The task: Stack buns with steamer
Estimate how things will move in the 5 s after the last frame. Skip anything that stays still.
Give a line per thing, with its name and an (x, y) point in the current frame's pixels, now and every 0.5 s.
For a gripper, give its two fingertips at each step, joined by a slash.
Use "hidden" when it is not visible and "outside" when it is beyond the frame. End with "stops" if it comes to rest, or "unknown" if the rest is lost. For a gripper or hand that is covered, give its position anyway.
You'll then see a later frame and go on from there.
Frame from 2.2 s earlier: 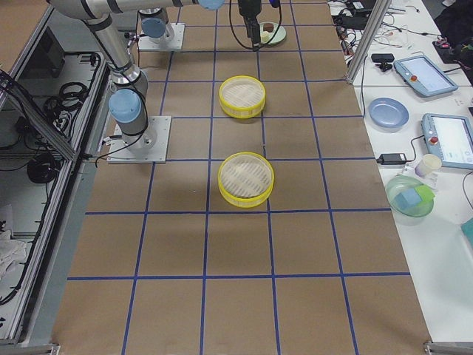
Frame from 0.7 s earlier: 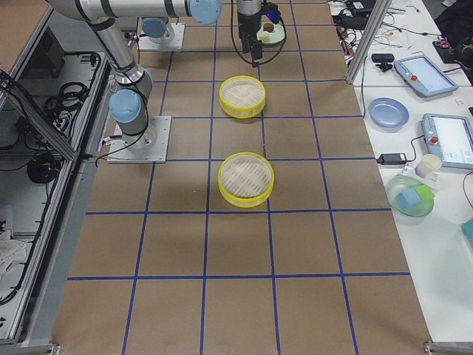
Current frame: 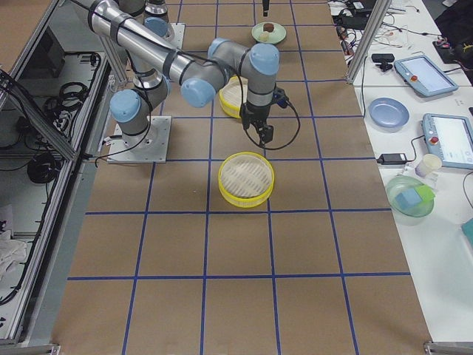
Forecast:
yellow steamer basket: (245, 179) (245, 179) (244, 174) (241, 165) (238, 155) (236, 139) (235, 122) (234, 106) (235, 103) (237, 99) (238, 95)
white bun: (264, 35) (264, 35) (265, 33) (266, 28) (268, 23) hidden hidden hidden hidden hidden hidden
robot's left gripper: (264, 11)/(265, 20) (268, 27)/(268, 36) (267, 33)/(267, 41) (266, 31)/(267, 33) (273, 23)/(273, 24) (274, 29)/(275, 30) (269, 50)/(269, 50) (257, 69)/(257, 70) (249, 78)/(249, 79) (254, 65)/(257, 70) (270, 30)/(273, 38)
robot's right gripper: (247, 131)/(262, 147) (251, 179)/(267, 194) (254, 192)/(265, 201) (259, 197)/(260, 199) (256, 171)/(258, 172) (251, 127)/(252, 128) (249, 121)/(250, 123) (249, 121)/(250, 123) (249, 122)/(250, 123) (248, 121)/(249, 123) (246, 110)/(247, 112)

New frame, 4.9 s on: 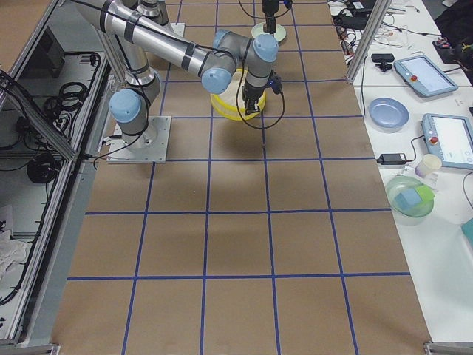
yellow steamer basket: (238, 97) (240, 87) stops
brown bun: hidden (268, 27) (268, 27) (268, 27) (269, 27) (271, 22) (274, 17) hidden hidden hidden (240, 66)
robot's left gripper: (268, 36)/(271, 44) (272, 14)/(273, 23) (268, 15)/(267, 24) (269, 19)/(265, 28) (268, 24)/(264, 32) (267, 29)/(265, 32) (271, 23)/(271, 24) (273, 20)/(273, 21) (262, 41)/(263, 42) (242, 61)/(243, 62) (238, 65)/(240, 68)
robot's right gripper: (246, 113)/(247, 115) (247, 99)/(248, 100) (249, 98)/(249, 99) (250, 102)/(251, 103) (251, 102)/(251, 103) (250, 100)/(251, 101) (254, 89)/(258, 97) (258, 49)/(266, 63) (248, 39)/(253, 53) stops

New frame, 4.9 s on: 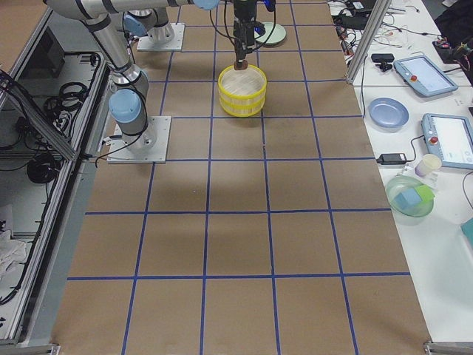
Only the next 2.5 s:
brown bun: (240, 65) (242, 71) (242, 75) stops
robot's left gripper: (238, 66)/(239, 67) (239, 58)/(243, 64) (256, 32)/(259, 42) outside/(265, 5) outside outside

